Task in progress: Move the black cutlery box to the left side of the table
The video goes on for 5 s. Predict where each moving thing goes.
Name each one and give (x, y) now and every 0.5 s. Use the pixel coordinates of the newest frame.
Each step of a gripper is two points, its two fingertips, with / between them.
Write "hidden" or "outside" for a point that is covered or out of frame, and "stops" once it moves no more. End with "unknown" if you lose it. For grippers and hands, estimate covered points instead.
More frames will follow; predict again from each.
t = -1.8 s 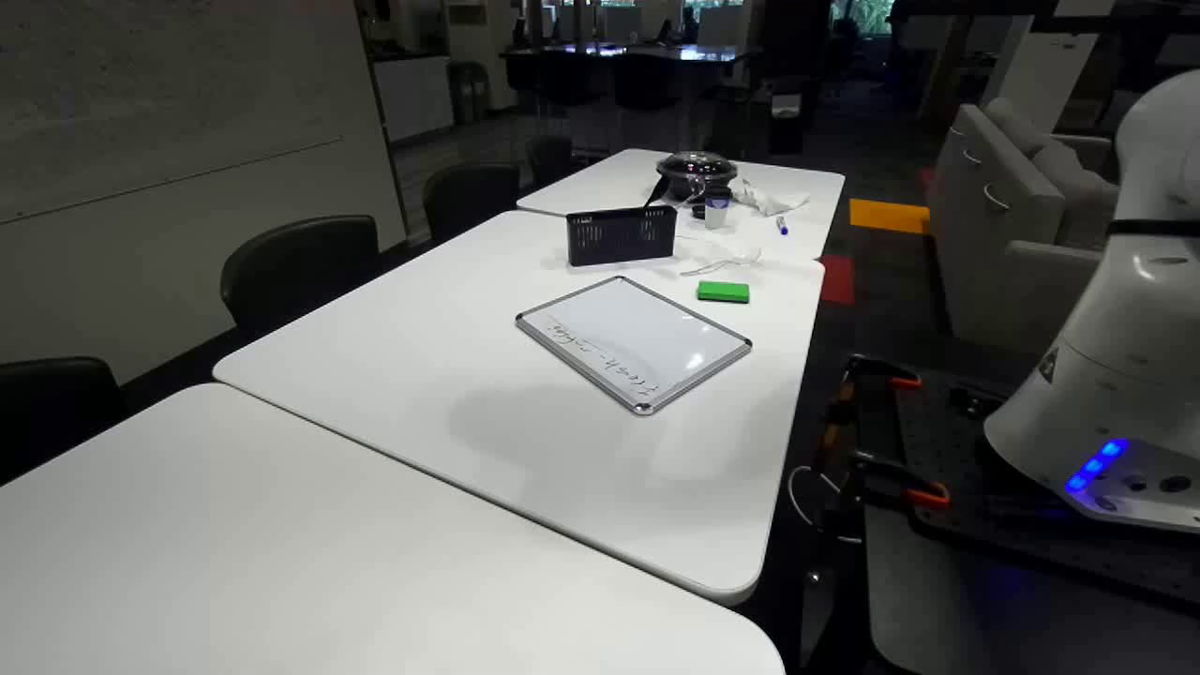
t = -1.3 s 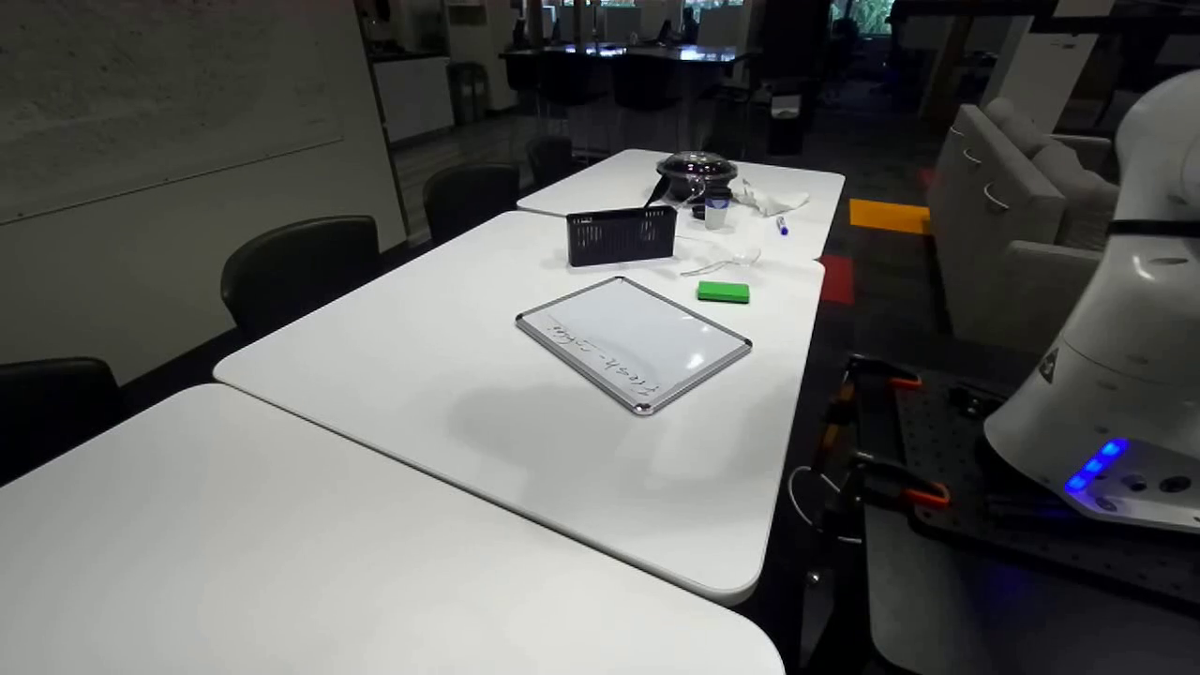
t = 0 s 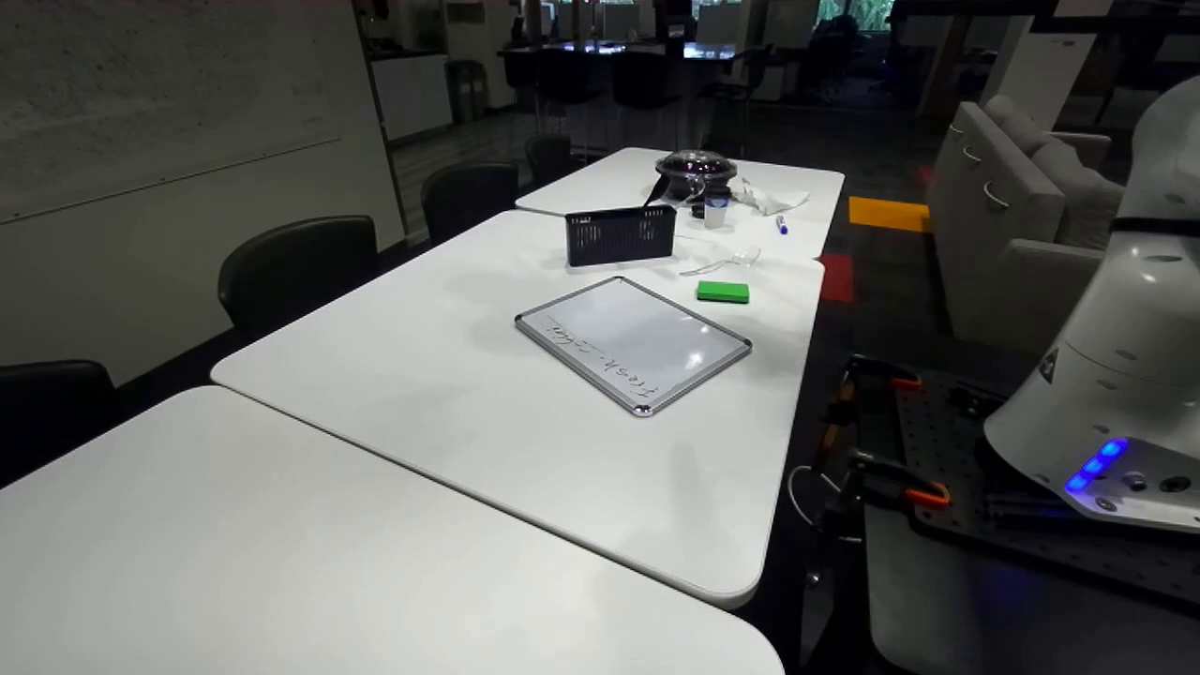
gripper: (661, 42)/(672, 58) (655, 42)/(666, 59) (621, 97)/(638, 121) (639, 152)/(653, 172) (641, 160)/(655, 180) (636, 176)/(643, 198) (623, 190)/(628, 214) (620, 200)/(624, 223) (614, 216)/(618, 238) (617, 223)/(622, 244) (622, 230)/(623, 240)

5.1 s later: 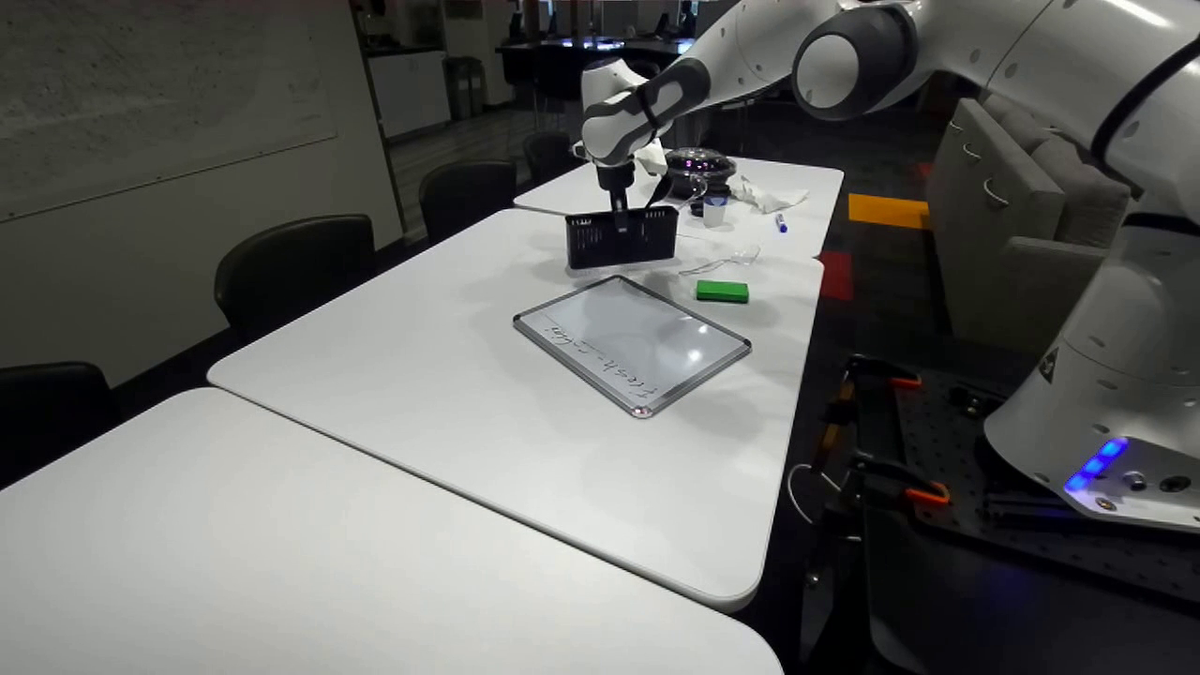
black cutlery box: (623, 236) (626, 238) (617, 232) (619, 207) (621, 182) (621, 180) (627, 181) (642, 184) (618, 192) (574, 202) (547, 235)
gripper: (622, 231)/(623, 239) (622, 233)/(622, 234) (614, 227)/(614, 228) (617, 196)/(617, 197) (620, 173)/(620, 174) (621, 171)/(622, 172) (630, 173)/(631, 174) (653, 176)/(655, 176) (643, 179)/(645, 180) (588, 177)/(591, 178) (564, 207)/(567, 207)

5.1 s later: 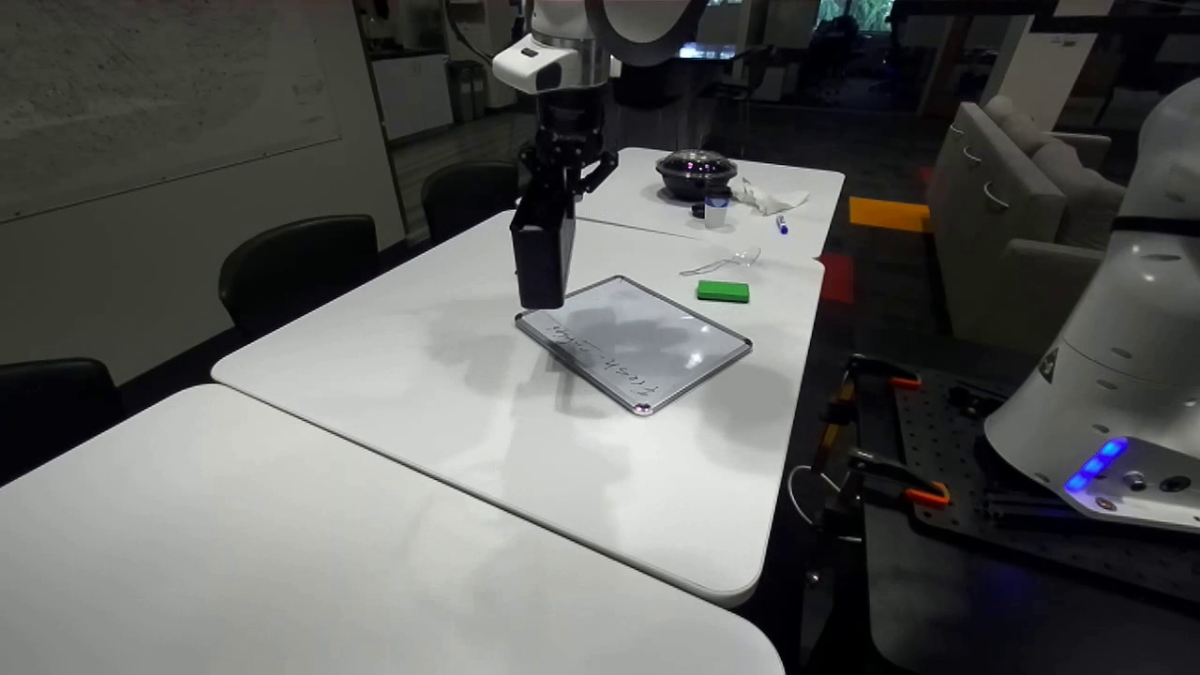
black cutlery box: (546, 242) (560, 274) (554, 295) (531, 320) (516, 347) (503, 373) (497, 390) (492, 401) stops
gripper: (564, 214)/(567, 214) (572, 254)/(575, 254) (574, 260)/(577, 259) (536, 293)/(538, 292) (523, 322)/(526, 321) (516, 344)/(519, 343) (509, 362)/(511, 361) (505, 377)/(507, 375) (494, 377)/(508, 371) (461, 375)/(505, 356) (445, 315)/(504, 297)

